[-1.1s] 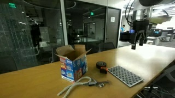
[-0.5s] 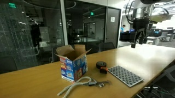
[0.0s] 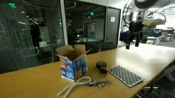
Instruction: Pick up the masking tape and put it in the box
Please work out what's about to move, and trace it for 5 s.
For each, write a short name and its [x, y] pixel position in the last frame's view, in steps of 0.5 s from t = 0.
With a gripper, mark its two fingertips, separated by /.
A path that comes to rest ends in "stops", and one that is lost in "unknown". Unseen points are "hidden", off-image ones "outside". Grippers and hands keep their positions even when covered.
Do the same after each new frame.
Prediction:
gripper: [136, 47]/[128, 49] [122, 44]/[113, 44] [115, 53]/[106, 51] [112, 59]/[105, 56] [108, 61]/[101, 57] [106, 66]/[99, 63] [109, 67]/[102, 66] [110, 66]/[102, 65] [110, 65]/[103, 65] [109, 66]/[103, 66] [107, 66]/[105, 65]

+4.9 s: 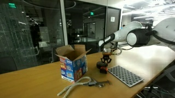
black tape roll: [102, 65] [102, 58] [98, 45] [87, 34] [78, 38] [70, 41] hidden hidden hidden hidden hidden
gripper: [107, 66]/[104, 66] [107, 60]/[105, 60] [104, 46]/[101, 46] [93, 35]/[90, 34] [81, 35]/[79, 34] [76, 46]/[73, 44] [77, 52]/[72, 49] [80, 53]/[72, 48] [95, 44]/[86, 43] [111, 34]/[102, 35] [123, 44]/[113, 46]

